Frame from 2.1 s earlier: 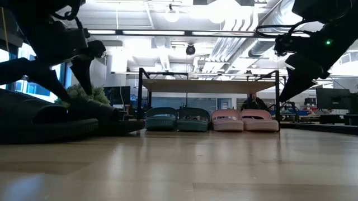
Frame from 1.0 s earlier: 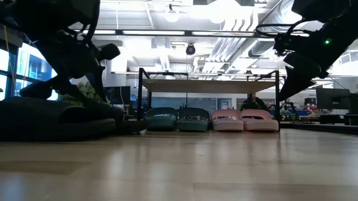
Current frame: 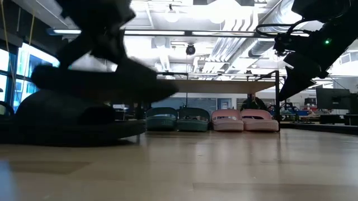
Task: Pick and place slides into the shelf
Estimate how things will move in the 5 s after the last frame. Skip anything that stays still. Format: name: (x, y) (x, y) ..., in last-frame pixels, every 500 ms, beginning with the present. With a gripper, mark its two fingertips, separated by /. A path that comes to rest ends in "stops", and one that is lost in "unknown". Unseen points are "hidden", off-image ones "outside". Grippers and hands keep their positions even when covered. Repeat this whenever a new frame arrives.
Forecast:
black slide sandal: (107, 84) (152, 9) (175, 17) (169, 44) (169, 62) (166, 68) (164, 70) stops
robot's left gripper: (128, 73)/(128, 73) outside (176, 6)/(176, 6) (172, 42)/(172, 42) (167, 49)/(167, 49) (167, 57)/(167, 57) (163, 61)/(163, 61) (160, 62)/(160, 62) (162, 57)/(162, 57) (162, 59)/(162, 59) (162, 62)/(162, 62)

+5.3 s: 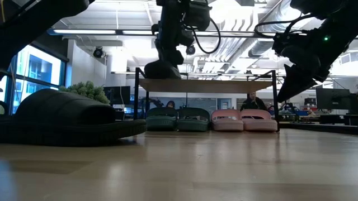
black slide sandal: (162, 70) (163, 67) (164, 64) (162, 65) (158, 69) (156, 71) (155, 72) (156, 72) stops
robot's left gripper: (162, 62)/(162, 62) (162, 63)/(162, 63) (166, 54)/(166, 54) (164, 54)/(164, 54) (156, 64)/(156, 64) (156, 66)/(156, 66) (156, 71)/(157, 71) (157, 68)/(159, 73) (163, 66)/(166, 71) (163, 68)/(165, 72) (163, 53)/(165, 56)

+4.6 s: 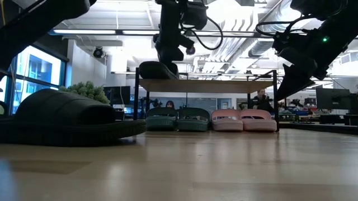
black slide sandal: (66, 122) (66, 122) (66, 122) (66, 122) (66, 122) (66, 122) (66, 122) (66, 122) (75, 120) (117, 66) (169, 9)
robot's left gripper: (164, 68)/(165, 72) (163, 48)/(165, 50) (164, 2)/outside (84, 32)/(73, 35) (48, 55)/(45, 57) (37, 66)/(32, 71) (44, 62)/(29, 76) (67, 86)/(50, 101) (91, 92)/(81, 102) (113, 89)/(112, 90) outside

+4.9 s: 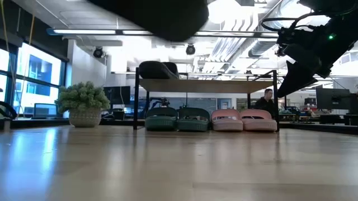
black slide sandal: (158, 12) (197, 11) (211, 37) (201, 58) (196, 68) (189, 70) (187, 71) stops
robot's left gripper: outside outside (208, 21)/(208, 21) (200, 46)/(200, 46) (196, 60)/(196, 60) (187, 64)/(187, 64) (186, 65)/(186, 65) (188, 65)/(188, 70) (186, 64)/(187, 71) (185, 63)/(185, 70) (185, 59)/(185, 67)

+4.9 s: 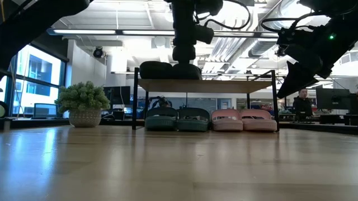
robot's left gripper: (186, 61)/(186, 69) (179, 43)/(180, 50) (162, 19)/(168, 16) (135, 47)/(137, 46) (132, 73)/(132, 73) (144, 78)/(144, 78) (137, 78)/(137, 78) (153, 12)/(153, 12) outside outside outside
robot's right gripper: (278, 97)/(278, 97) (278, 97)/(278, 97) (280, 98)/(280, 98) (291, 109)/(291, 109) (286, 107)/(286, 107) (286, 107)/(286, 107) (286, 107)/(286, 107) (291, 108)/(291, 108) (290, 45)/(290, 45) (293, 17)/(293, 17) (298, 10)/(298, 10)

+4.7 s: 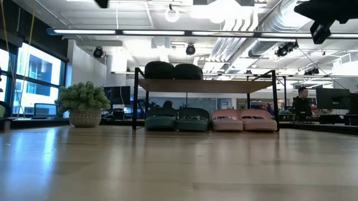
robot's left gripper: outside outside outside outside (85, 28)/(85, 28) (85, 40)/(85, 40) stops
robot's right gripper: (294, 11)/(294, 11) (299, 5)/(299, 5) outside outside (299, 11)/(299, 11) (293, 43)/(293, 43) stops

